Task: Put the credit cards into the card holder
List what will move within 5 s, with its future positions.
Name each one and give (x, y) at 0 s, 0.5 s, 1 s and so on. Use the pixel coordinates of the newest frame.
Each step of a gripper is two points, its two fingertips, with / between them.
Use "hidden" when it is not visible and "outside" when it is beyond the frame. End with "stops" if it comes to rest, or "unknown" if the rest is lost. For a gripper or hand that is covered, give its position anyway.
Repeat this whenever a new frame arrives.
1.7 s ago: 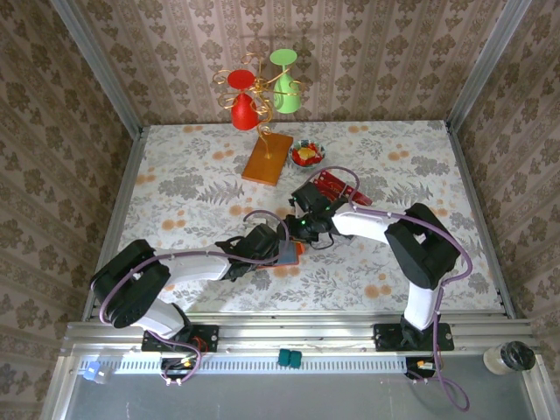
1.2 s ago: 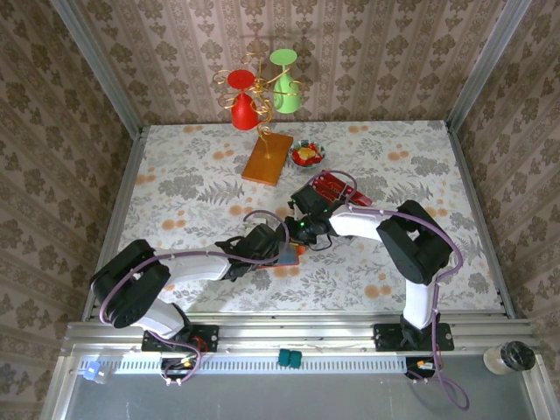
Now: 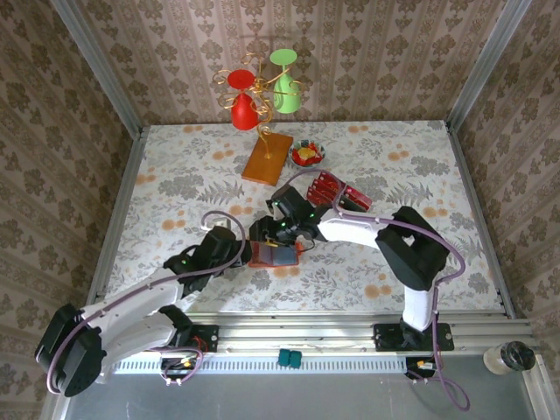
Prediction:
robot's left gripper: (225, 248)/(245, 245) (220, 250)/(240, 247) (220, 252)/(240, 249) (223, 256)/(244, 253) (227, 252)/(248, 250) (233, 254)/(254, 253) stops
robot's right gripper: (251, 239)/(264, 242) (251, 247)/(264, 250) (258, 246)/(261, 247) (261, 248)/(263, 248) (265, 248)/(266, 249) (266, 248)/(268, 249) (267, 239)/(271, 240) (315, 209)/(327, 208) (336, 219)/(346, 215) (342, 228)/(348, 226) (342, 228)/(347, 226)

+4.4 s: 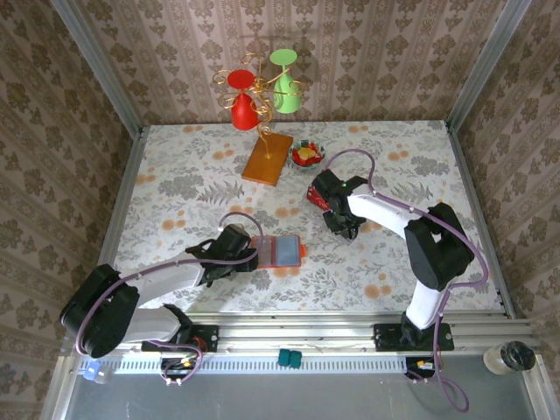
black credit card: (337, 226) (337, 226) (335, 225) (331, 221) (311, 219) (283, 230) (272, 239) (271, 243) (275, 243) (280, 239) (279, 238)
robot's right gripper: (341, 227)/(348, 225) (342, 228)/(348, 226) (340, 227)/(347, 225) (341, 225)/(341, 225) (320, 213)/(320, 213) (285, 232)/(286, 232) (277, 244)/(277, 244) (276, 245)/(276, 245) (276, 245)/(276, 245) (286, 243)/(287, 243) (283, 238)/(284, 238)

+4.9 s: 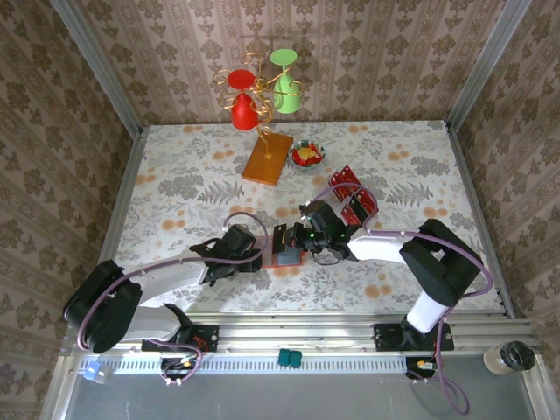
black credit card: (279, 238) (279, 237) (279, 237) (280, 240) (279, 241) (277, 244) (277, 247) (277, 249) (277, 251) (276, 251) (273, 252)
robot's right gripper: (284, 239)/(284, 239) (283, 236)/(283, 236) (284, 239)/(285, 239) (285, 241)/(286, 241) (284, 242)/(284, 242) (283, 245)/(284, 245) (282, 247)/(282, 247) (284, 251)/(284, 251) stops

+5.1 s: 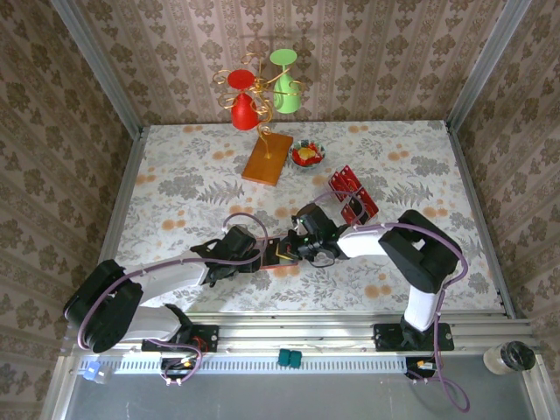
black credit card: (272, 252) (270, 252) (270, 252) (267, 253) (262, 253) (259, 254) (257, 254) stops
robot's left gripper: (232, 256)/(254, 257) (232, 257)/(254, 257) (232, 256)/(254, 257) (224, 253)/(246, 252) (219, 258)/(241, 257) stops
robot's right gripper: (278, 253)/(278, 253) (281, 252)/(287, 253) (279, 246)/(280, 246) (271, 250)/(272, 251) (269, 251)/(270, 251) (261, 252)/(262, 252) (266, 249)/(266, 249) (266, 249)/(267, 249) (261, 251)/(261, 251) (264, 247)/(265, 247) (267, 250)/(267, 250)

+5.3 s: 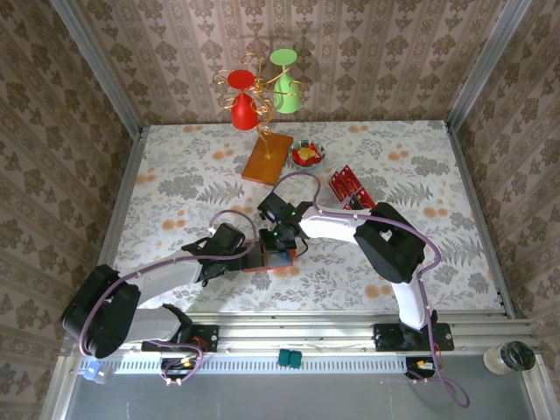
robot's left gripper: (218, 257)/(240, 256) (219, 257)/(241, 256) (216, 255)/(238, 252) (216, 258)/(237, 254) (216, 258)/(238, 254) (216, 257)/(238, 254) (224, 250)/(245, 248) (245, 242)/(266, 241) (251, 249)/(272, 249) stops
robot's right gripper: (264, 252)/(265, 252) (264, 253)/(264, 253) (263, 253)/(264, 253) (268, 244)/(275, 244) (283, 241)/(298, 239) (296, 248)/(298, 247) (307, 248)/(307, 248) (302, 245)/(309, 245) (293, 243)/(294, 243) (287, 248)/(288, 248) (284, 248)/(285, 248)

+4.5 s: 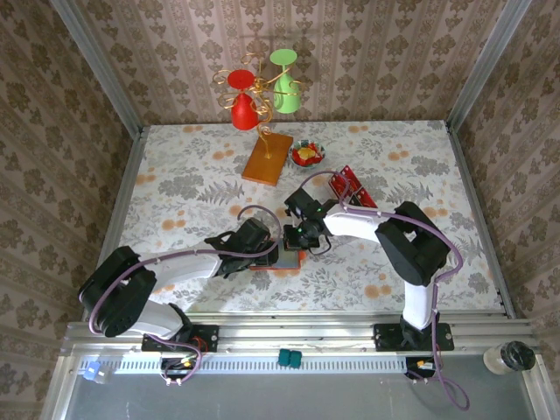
robot's left gripper: (251, 251)/(272, 250) (252, 252)/(272, 252) (252, 251)/(270, 252) (252, 251)/(270, 252) (250, 250)/(269, 251) (231, 240)/(251, 238) (222, 244)/(243, 241) (222, 245)/(243, 242) (224, 249)/(244, 246) (231, 256)/(251, 254) (234, 259)/(255, 258)
robot's right gripper: (287, 248)/(288, 248) (284, 248)/(285, 248) (280, 244)/(288, 244) (280, 245)/(291, 246) (275, 242)/(285, 244) (264, 242)/(276, 244) (252, 244)/(264, 246) (256, 247)/(262, 248) (260, 248)/(262, 248) stops

